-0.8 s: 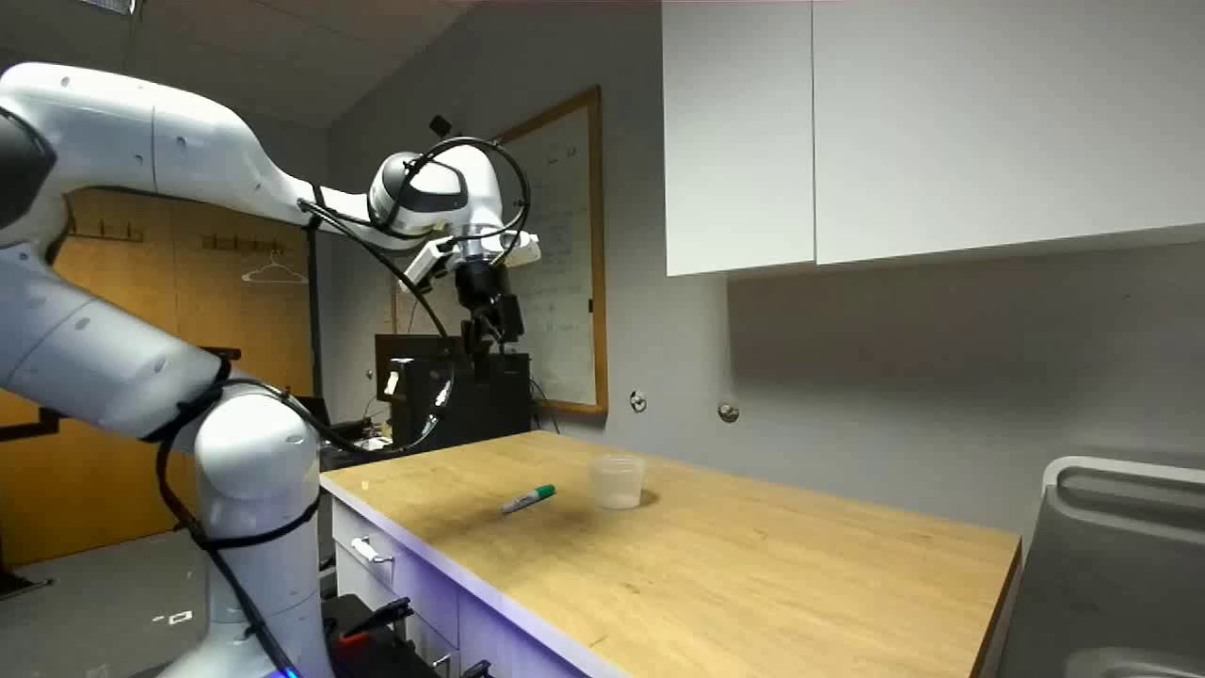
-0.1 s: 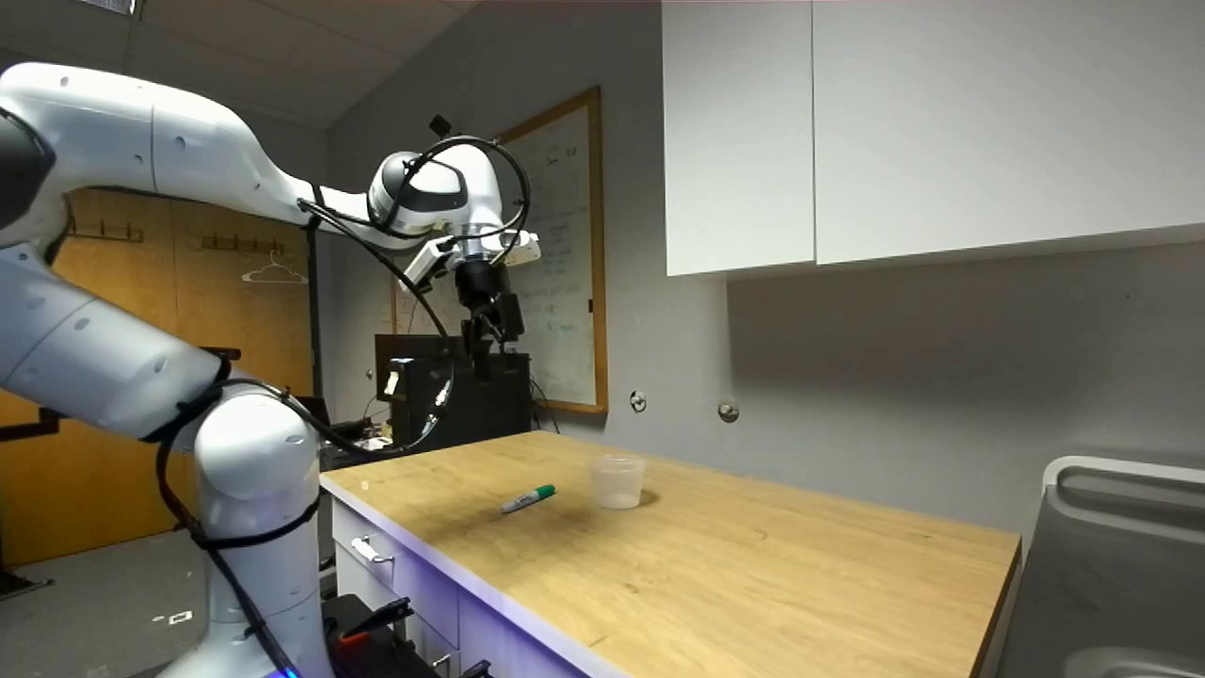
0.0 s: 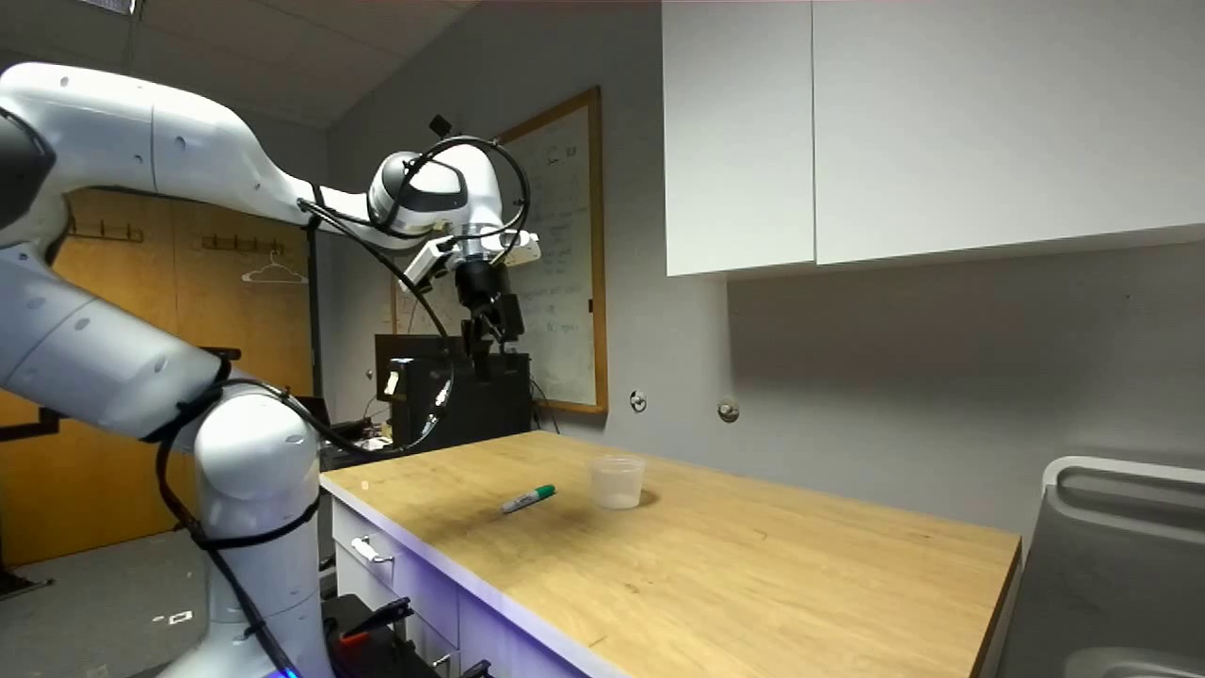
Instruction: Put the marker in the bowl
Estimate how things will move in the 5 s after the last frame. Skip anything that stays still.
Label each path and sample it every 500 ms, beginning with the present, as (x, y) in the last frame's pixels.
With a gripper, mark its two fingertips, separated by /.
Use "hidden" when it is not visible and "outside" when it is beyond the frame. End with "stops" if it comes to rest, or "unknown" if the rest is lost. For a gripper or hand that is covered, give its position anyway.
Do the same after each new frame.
green-capped marker: (529, 499) (529, 499) (529, 499) (529, 499) (529, 499) (529, 499) (529, 499) (530, 496) (532, 488) (545, 469) (581, 430)
gripper: (512, 370)/(486, 382) (520, 375)/(493, 386) (555, 396)/(524, 405) (556, 408)/(523, 417) (558, 438)/(527, 440) (543, 466)/(516, 458) (538, 487)/(512, 476) (531, 503)/(511, 494) (525, 497)/(519, 495) (540, 464)/(534, 464) (576, 389)/(571, 391)

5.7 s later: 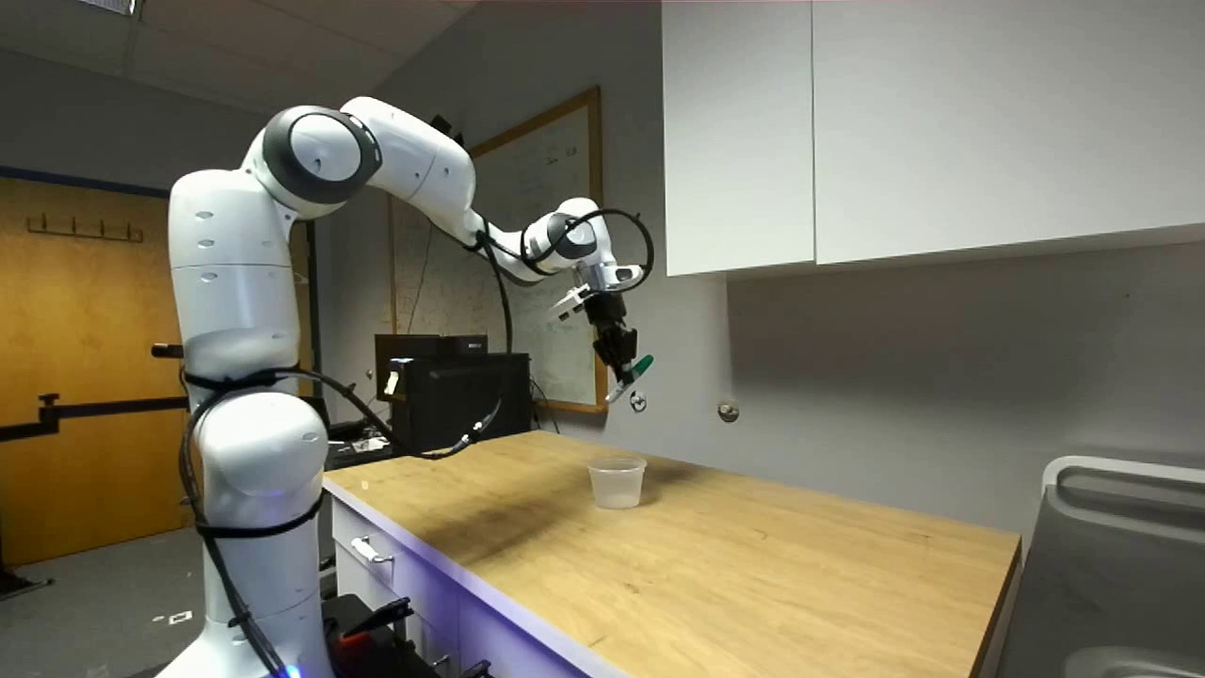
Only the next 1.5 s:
green-capped marker: (629, 379) (628, 411) (626, 444) (625, 475)
gripper: (630, 380)/(625, 381) (629, 407)/(625, 407) (624, 432)/(621, 432) (628, 436)/(616, 437)

